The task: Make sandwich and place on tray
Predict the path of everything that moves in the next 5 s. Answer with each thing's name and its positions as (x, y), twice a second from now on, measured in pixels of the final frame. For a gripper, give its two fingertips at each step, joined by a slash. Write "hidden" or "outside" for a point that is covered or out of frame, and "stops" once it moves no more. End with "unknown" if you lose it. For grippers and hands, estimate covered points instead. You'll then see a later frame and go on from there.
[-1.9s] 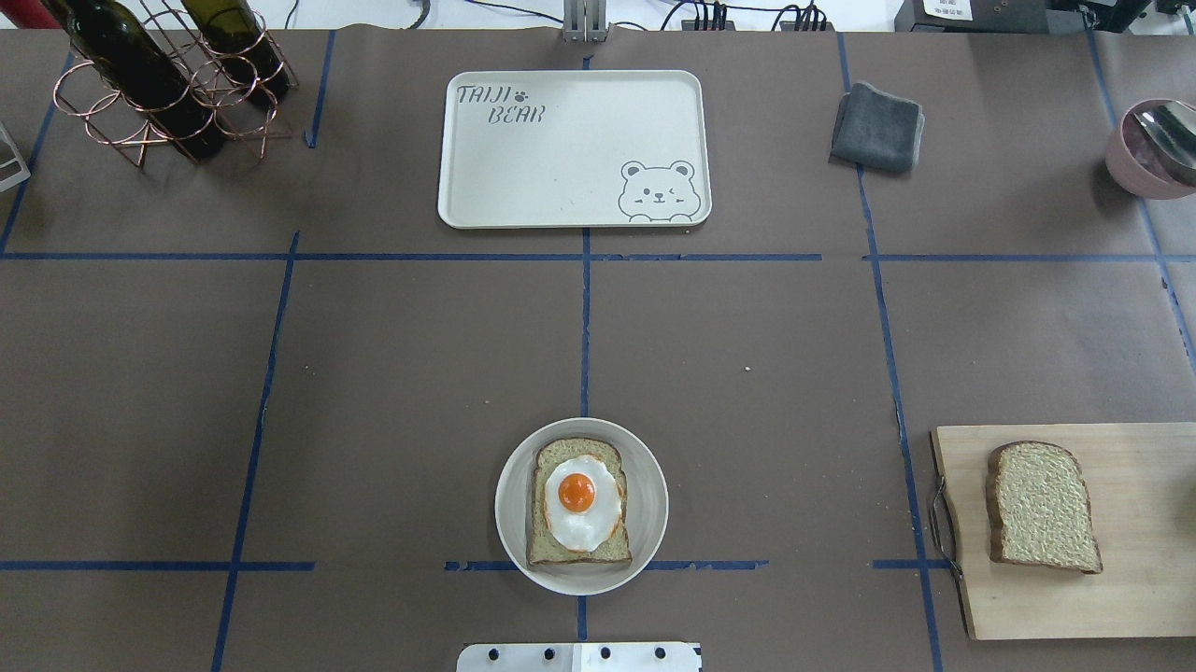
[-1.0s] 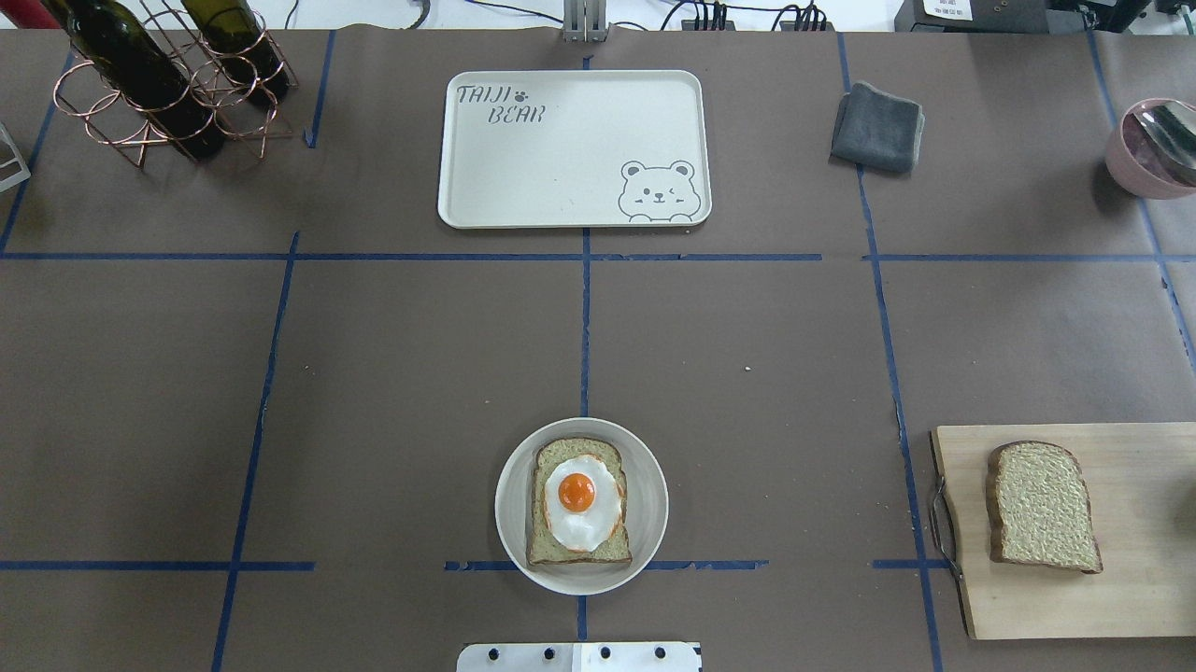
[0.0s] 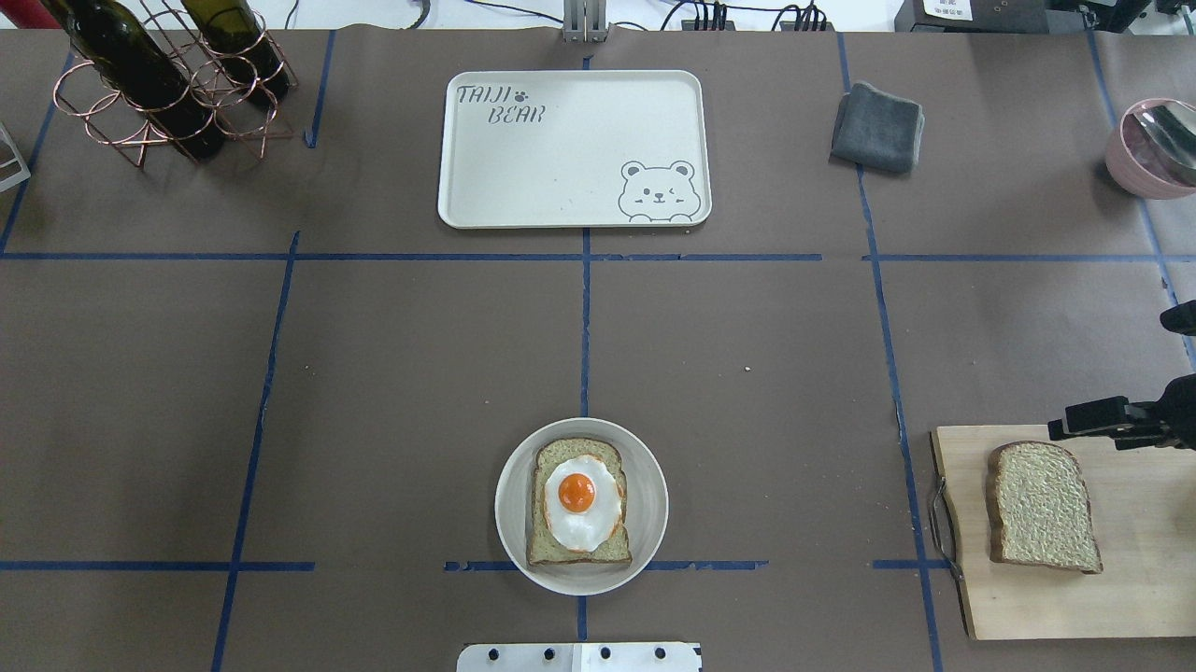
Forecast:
plain bread slice: (1043, 506) (1043, 506) (1044, 506) (1043, 506) (1035, 504) (1030, 504) (1007, 504) (906, 473) (740, 456) (631, 479) (597, 485)
robot's right gripper: (1053, 431)/(1114, 439) (1031, 477)/(1091, 486) (1045, 493)/(1091, 499) (1052, 495)/(1073, 498) (1050, 493)/(1067, 496) (1054, 493)/(1060, 494) (1044, 498)/(1049, 499) (937, 464)/(941, 466) (766, 446)/(771, 449) (658, 476)/(664, 478) (637, 479)/(643, 482)

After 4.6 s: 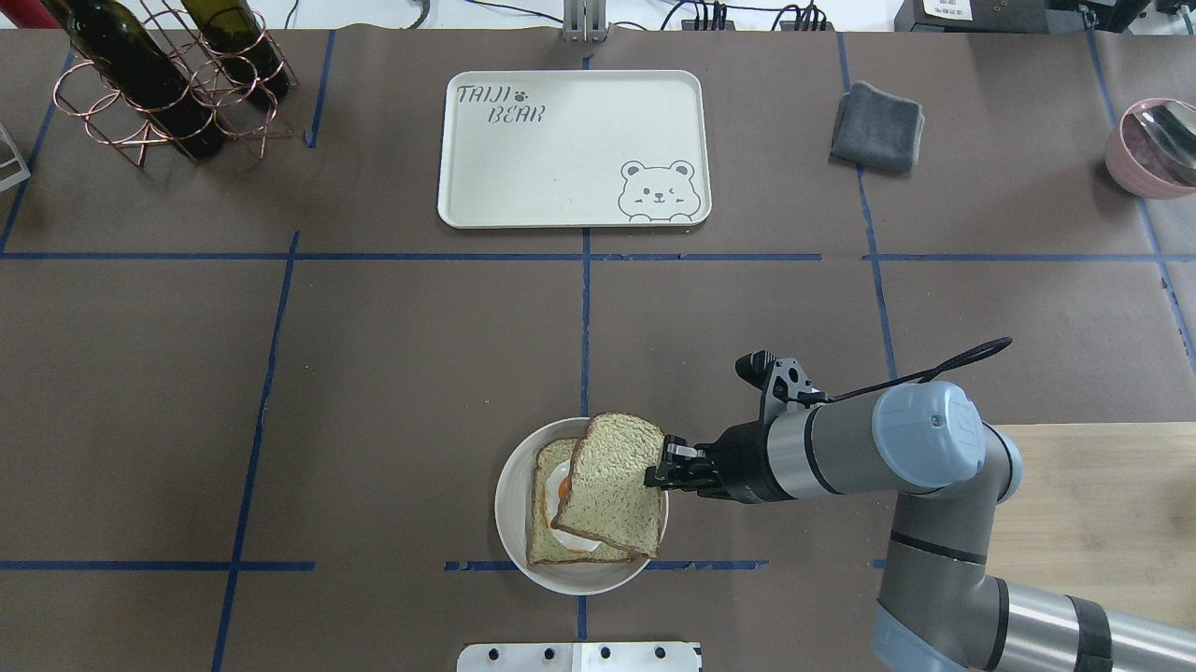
plain bread slice: (611, 483) (594, 485) (577, 487) stops
robot's left gripper: outside outside outside outside outside (96, 322)/(144, 315) (272, 401)/(323, 386) (405, 471)/(465, 454) (458, 505)/(517, 492) (471, 519)/(517, 510) (482, 522)/(516, 515)
robot's right gripper: (651, 477)/(657, 480) (633, 479)/(639, 482) (616, 482)/(622, 485) (603, 471)/(628, 481) (657, 434)/(711, 461) (822, 346)/(873, 384) (931, 305)/(981, 339) (946, 301)/(996, 333) stops

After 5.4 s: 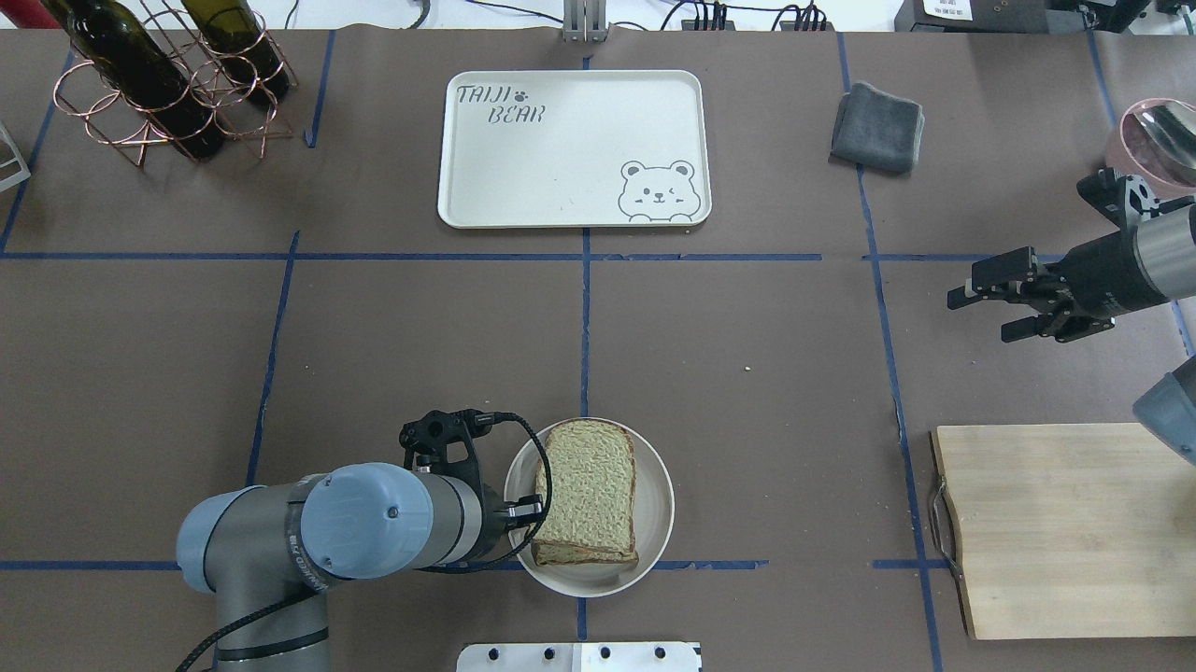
plain bread slice: (587, 487) (611, 393) (632, 298) (594, 183) (574, 132) stops
round white plate: (589, 508) (613, 417) (634, 324) (604, 208) (584, 155) stops
bread slice with fried egg: (587, 504) (613, 422) (636, 337) (606, 218) (589, 164) stops
robot's left gripper: (513, 519)/(516, 519) (560, 498)/(564, 497) (569, 369)/(572, 366) (563, 248)/(564, 244) (553, 209)/(555, 206) (550, 206)/(551, 203) (549, 209)/(557, 196) (495, 240)/(505, 228) (362, 289)/(378, 283) (45, 236)/(63, 240) outside
robot's right gripper: (949, 303)/(998, 333) (952, 304)/(1001, 334) (963, 309)/(1010, 338) (965, 310)/(1013, 339) (964, 310)/(1011, 338) (966, 311)/(1013, 340) (964, 310)/(1012, 339) (973, 297)/(1021, 327) (1045, 261)/(1098, 286) outside outside

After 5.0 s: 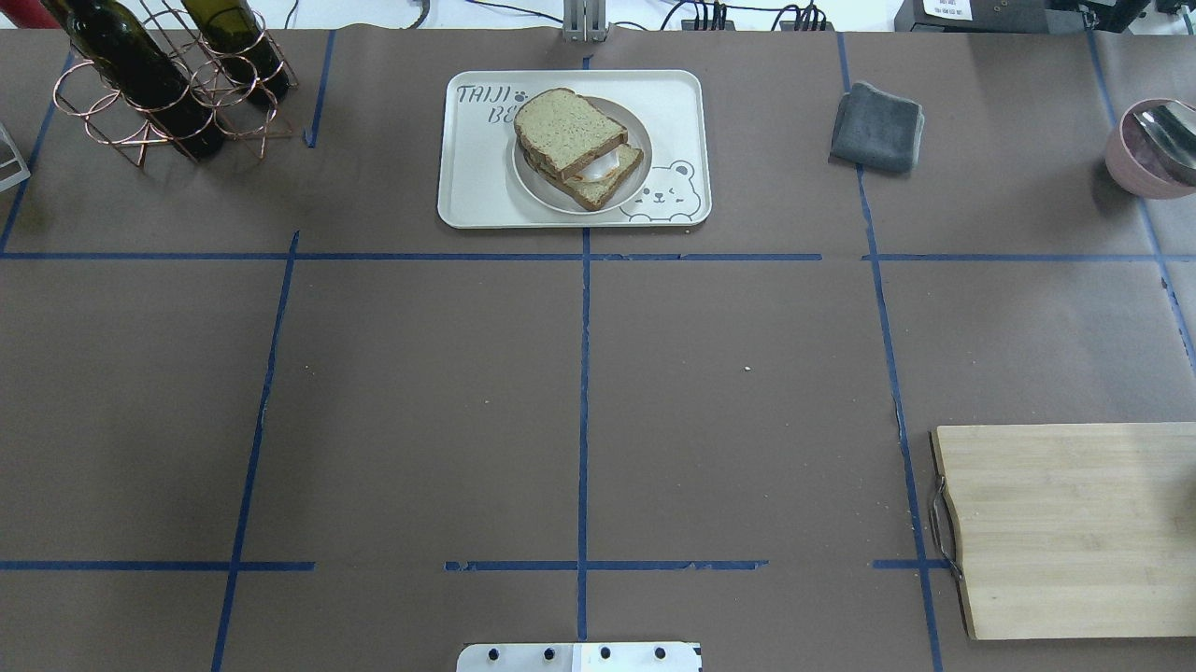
robot's right gripper: outside outside outside outside outside outside outside outside outside (1184, 242)/outside (1163, 251)/outside

